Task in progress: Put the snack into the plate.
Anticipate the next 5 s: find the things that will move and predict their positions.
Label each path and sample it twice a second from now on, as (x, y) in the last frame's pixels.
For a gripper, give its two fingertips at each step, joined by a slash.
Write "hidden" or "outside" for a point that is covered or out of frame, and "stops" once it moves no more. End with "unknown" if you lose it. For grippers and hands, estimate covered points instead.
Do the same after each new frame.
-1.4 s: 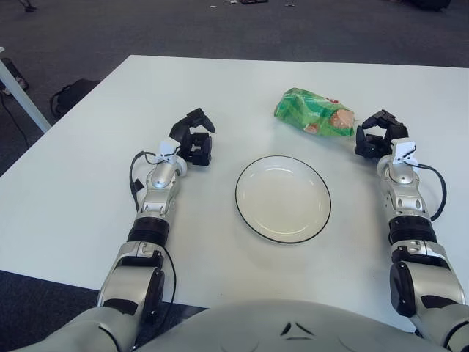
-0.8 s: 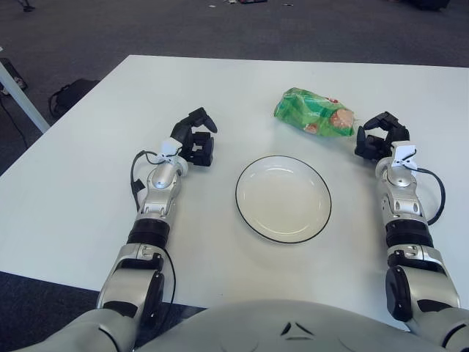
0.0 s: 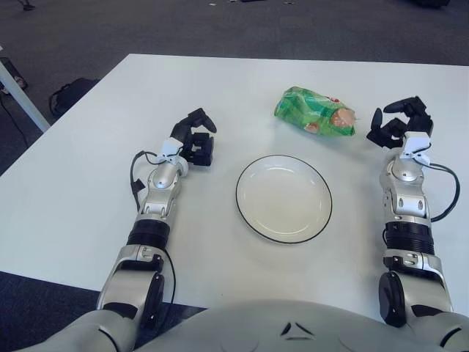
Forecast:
green bag of chips: (314, 113) (314, 113) (314, 113) (314, 113) (314, 113) (314, 113) (312, 115) (310, 117) (317, 116) (326, 114) (335, 113)
left gripper: (213, 137)/(215, 132) (213, 137)/(216, 132) (213, 137)/(216, 132) (213, 137)/(216, 132) (213, 136)/(216, 131) (213, 136)/(216, 131) (212, 135)/(215, 129) (211, 134)/(214, 127) (210, 133)/(212, 126) (208, 131)/(210, 124) (207, 130)/(208, 123)
right gripper: (379, 109)/(384, 111) (367, 92)/(377, 89) (355, 75)/(369, 67) (341, 71)/(355, 55) (322, 85)/(329, 59) (304, 98)/(303, 63) (301, 109)/(299, 77) (298, 120)/(296, 91) (303, 123)/(304, 94) (309, 124)/(314, 94) (315, 126)/(325, 94)

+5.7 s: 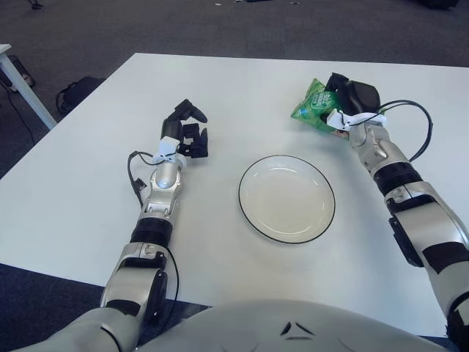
green bag of chips: (333, 110) (329, 87) (322, 96) (316, 105) (308, 122) (301, 141) (306, 161) (306, 174) (303, 178) (303, 182) (302, 184)
right gripper: (322, 117)/(325, 89) (318, 89)/(325, 60) (311, 98)/(313, 65) (303, 107)/(301, 71) (303, 128)/(291, 92) (303, 151)/(281, 116) (304, 169)/(279, 139) (293, 180)/(276, 152) (299, 188)/(270, 153) (317, 186)/(270, 151) (361, 131)/(295, 97)

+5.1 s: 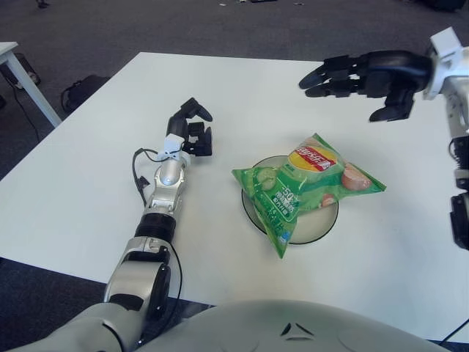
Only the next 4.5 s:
right gripper: (369, 120)/(300, 86) (386, 65)/(333, 49) (399, 65)/(359, 33) (400, 81)/(378, 60) (399, 99)/(396, 96) (389, 116)/(391, 114) (378, 137)/(383, 135) (367, 145)/(373, 142) (363, 145)/(369, 141) (361, 144)/(366, 140)

